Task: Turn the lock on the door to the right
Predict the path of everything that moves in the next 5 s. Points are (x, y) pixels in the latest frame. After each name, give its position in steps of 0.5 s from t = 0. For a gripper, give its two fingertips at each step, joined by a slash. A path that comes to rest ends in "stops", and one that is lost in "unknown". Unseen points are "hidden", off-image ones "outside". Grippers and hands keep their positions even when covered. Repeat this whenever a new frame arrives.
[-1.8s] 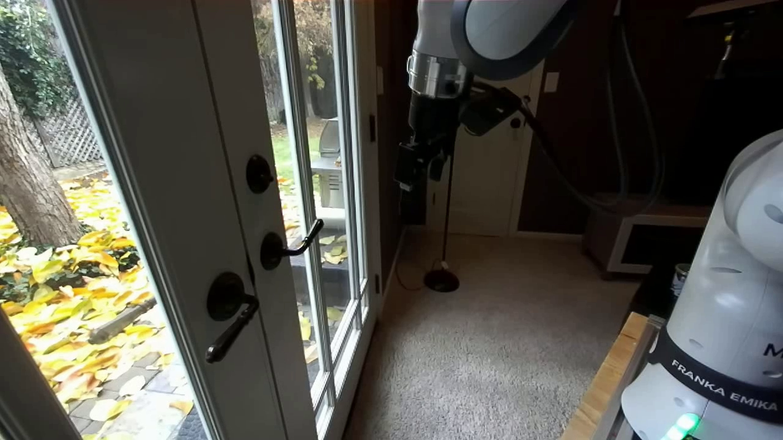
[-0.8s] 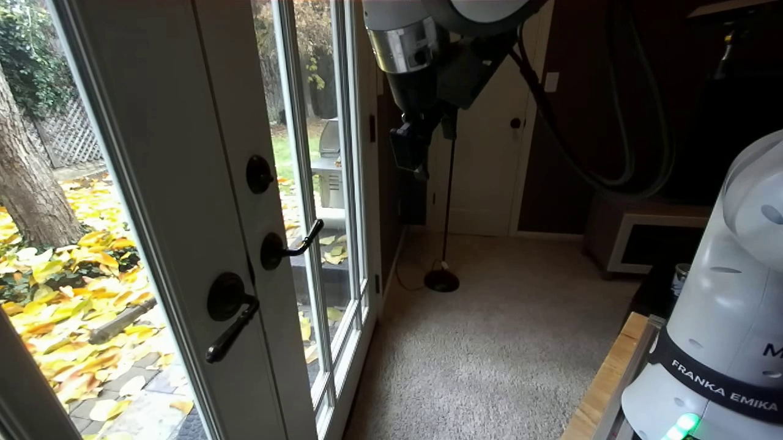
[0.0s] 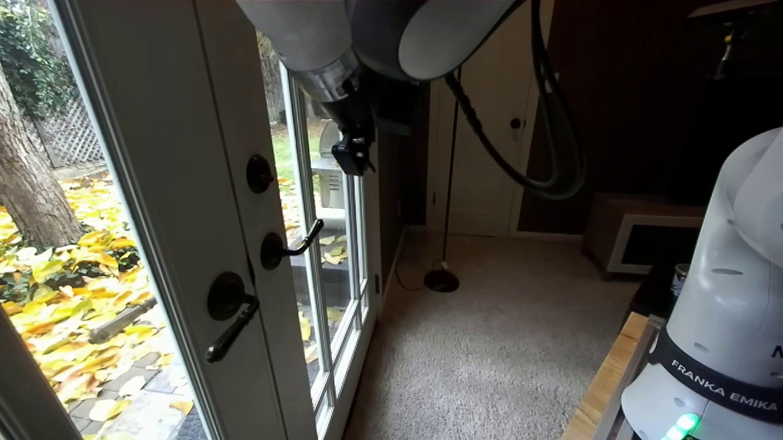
gripper: (384, 119)/(369, 166) (323, 135)/(311, 184) (301, 145)/(289, 194) (296, 147)/(287, 198) (277, 141)/(277, 190) (270, 163)/(273, 192) (265, 165)/(269, 188) (265, 174)/(266, 180) stops

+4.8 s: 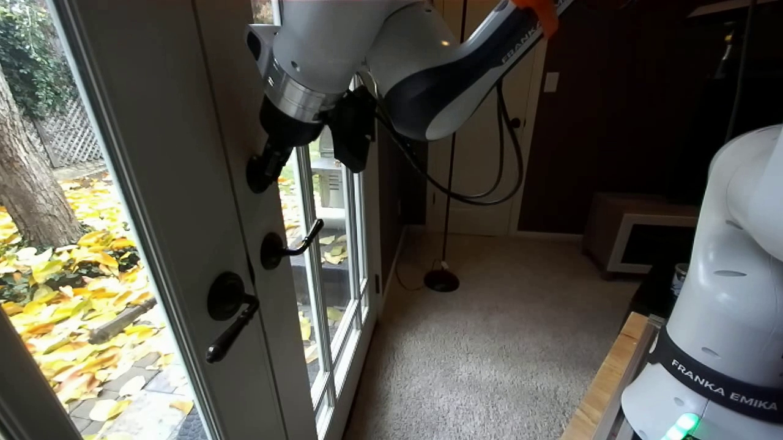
gripper: (268, 173)/(266, 178) (270, 174)/(266, 177) (270, 173)/(266, 175) (261, 143)/(255, 141) (281, 150)/(273, 148) (297, 194)/(276, 201) (316, 164)/(301, 188) (316, 152)/(303, 175) (297, 164)/(287, 178) (283, 171)/(274, 181) (275, 176)/(272, 178)

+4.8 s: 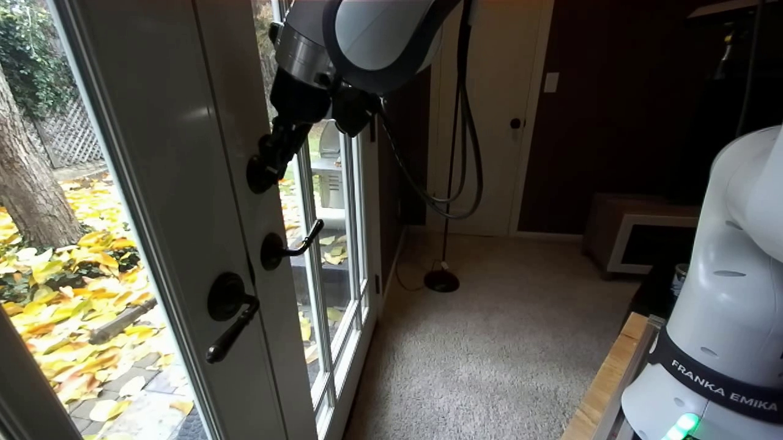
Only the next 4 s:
gripper: (277, 174)/(272, 179) (275, 176)/(272, 179) (275, 177)/(271, 178) (276, 177)/(272, 177) (277, 179)/(273, 177) (277, 179)/(274, 176) (267, 129)/(265, 125) (276, 164)/(259, 151) (303, 172)/(256, 168)

